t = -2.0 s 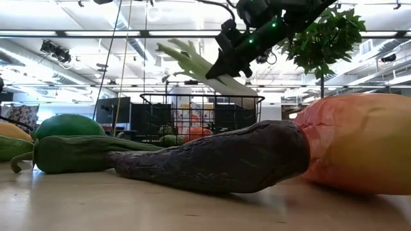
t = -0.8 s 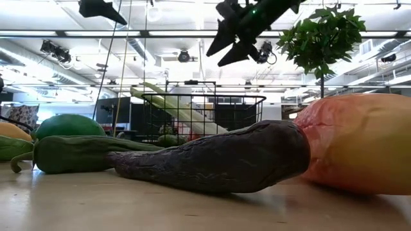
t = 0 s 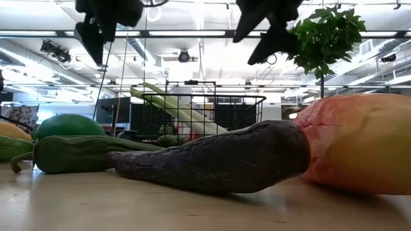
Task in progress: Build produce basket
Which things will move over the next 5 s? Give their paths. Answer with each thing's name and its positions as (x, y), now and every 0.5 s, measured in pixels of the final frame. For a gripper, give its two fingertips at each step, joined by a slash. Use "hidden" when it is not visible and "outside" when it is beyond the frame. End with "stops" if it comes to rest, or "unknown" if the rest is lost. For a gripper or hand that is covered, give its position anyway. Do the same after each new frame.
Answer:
green avocado: (70, 135) (70, 135) (70, 135) (70, 135) (70, 135) (74, 125) (102, 130) (127, 135) (128, 135) (132, 136) (132, 136)
robot's left gripper: (100, 65)/(111, 43) (92, 80)/(88, 68) (75, 80)/(76, 67) (74, 79)/(90, 79) (82, 80)/(88, 79) (36, 123)/(19, 129) (85, 113)/(88, 95) (124, 104)/(130, 92) (140, 102)/(134, 84) (135, 116)/(121, 101) (129, 135)/(118, 121)
robot's right gripper: (237, 43)/(250, 64) (250, 43)/(262, 63) (252, 46)/(261, 63) (255, 45)/(263, 63) (252, 42)/(268, 61) (254, 43)/(271, 63) (267, 49)/(278, 69) (278, 45)/(283, 65) (276, 41)/(284, 62) (270, 43)/(282, 63) (269, 45)/(280, 64)

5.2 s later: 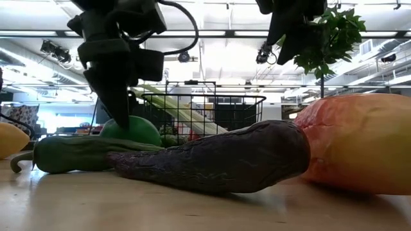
green avocado: (130, 136) (132, 135) (162, 90) (193, 50) (200, 70) (224, 132) stops
robot's left gripper: (130, 141)/(125, 127) (128, 153)/(128, 142) (161, 95)/(163, 77) (193, 61)/(198, 54) (196, 67)/(206, 59) (187, 58)/(200, 39) (160, 9)/outside outside outside outside outside
robot's right gripper: (270, 45)/(280, 64) (277, 48)/(281, 67) (282, 48)/(287, 67) (284, 27)/(298, 45) (287, 27)/(302, 46) (293, 33)/(300, 51) (329, 72)/(314, 94) (345, 116)/(320, 132) (364, 143)/(337, 152) (346, 155)/(331, 157) (332, 142)/(325, 146)

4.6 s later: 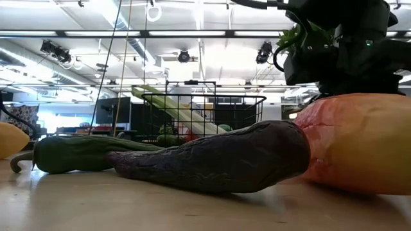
red chili pepper: hidden (275, 123) (222, 66) (220, 95) (229, 126) (231, 130) (231, 130) (231, 130) (231, 130) (231, 130) (233, 134)
long green pepper: (91, 154) (91, 154) (91, 154) (91, 154) (91, 154) (94, 153) (98, 152) (102, 150) (173, 73) (195, 49) (211, 115)
robot's left gripper: outside outside outside outside (95, 45)/(102, 6) (82, 116)/(81, 90) (82, 161)/(71, 159) (81, 165)/(83, 164) (168, 75)/(174, 66) (208, 51)/(213, 47) (184, 74)/(195, 67)
robot's right gripper: (348, 157)/(333, 159) (311, 132)/(307, 134) (224, 56)/(224, 56) (222, 60)/(223, 61) (236, 43)/(243, 58) (246, 24)/(254, 42) (251, 27)/(258, 43) (254, 29)/(260, 45) (270, 21)/(276, 37) (280, 2)/(288, 20) (282, 2)/(291, 20)

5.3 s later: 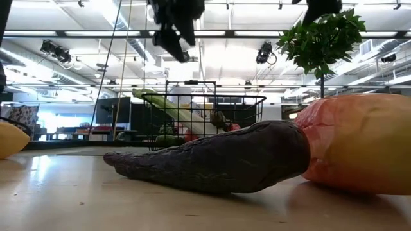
dark purple eggplant: (218, 159) (218, 159) (218, 159) (218, 159) (223, 149) (225, 93) (217, 41) (187, 55) (184, 67) (218, 98) (227, 116)
robot's left gripper: (183, 62)/(193, 46) (177, 14)/outside (185, 48)/outside (188, 160)/(146, 159) (221, 162)/(216, 164) (225, 84)/(227, 76) (216, 43)/(219, 37) (187, 58)/(189, 55) (183, 70)/(185, 68) (180, 77)/(183, 73) (185, 44)/(189, 29)
robot's right gripper: (295, 5)/(304, 27) (332, 11)/(349, 39) outside/(406, 17) outside outside outside outside outside outside outside outside

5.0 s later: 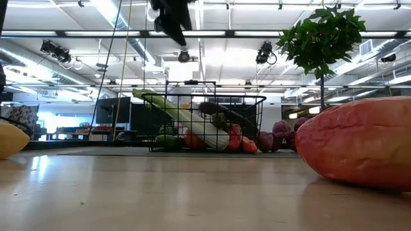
green grape bunch: hidden hidden hidden hidden hidden (295, 51) (258, 63) (238, 78) (243, 98) stops
robot's left gripper: (185, 44)/(189, 29) outside outside outside outside outside outside (165, 15)/outside (164, 21)/(181, 5) (162, 22)/(178, 6) (161, 22)/(178, 7)
robot's right gripper: outside outside outside outside outside (299, 55)/(303, 60) (236, 58)/(241, 60) (233, 74)/(242, 77) (225, 73)/(238, 81) (247, 85)/(259, 87) (247, 96)/(260, 99)

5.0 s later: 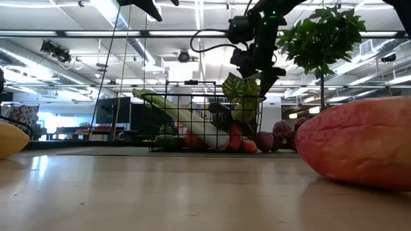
celery stalk: (186, 118) (186, 118) (186, 118) (178, 108) (175, 112) (179, 117) (184, 118) stops
red chili pepper: (234, 137) (235, 138) (235, 138) (246, 140) (236, 140) (228, 139) stops
long green pepper: (220, 122) (220, 122) (220, 122) (228, 121) (222, 121) stops
dark purple eggplant: (231, 117) (231, 117) (231, 117) (226, 114) (220, 115) (220, 117) (225, 117) stops
green grape bunch: (243, 98) (244, 98) (245, 98) (254, 99) (244, 98) (237, 97) stops
black wire basket: (204, 123) (204, 123) (204, 123) (201, 118) (196, 120) (197, 122) (201, 122) stops
robot's left gripper: (161, 22)/(178, 7) (158, 23)/(175, 9) (158, 23)/(175, 8) (158, 19)/(174, 3) (158, 17)/outside (158, 17)/(173, 0) (154, 16)/outside stops
robot's right gripper: (247, 96)/(260, 99) (252, 106)/(263, 110) (253, 106)/(257, 107) (253, 104)/(254, 104) (250, 105)/(251, 105) (249, 104)/(250, 104) (258, 105)/(260, 105) (254, 106)/(256, 106) (253, 105)/(255, 106) (253, 105)/(255, 105) (253, 94)/(262, 95)

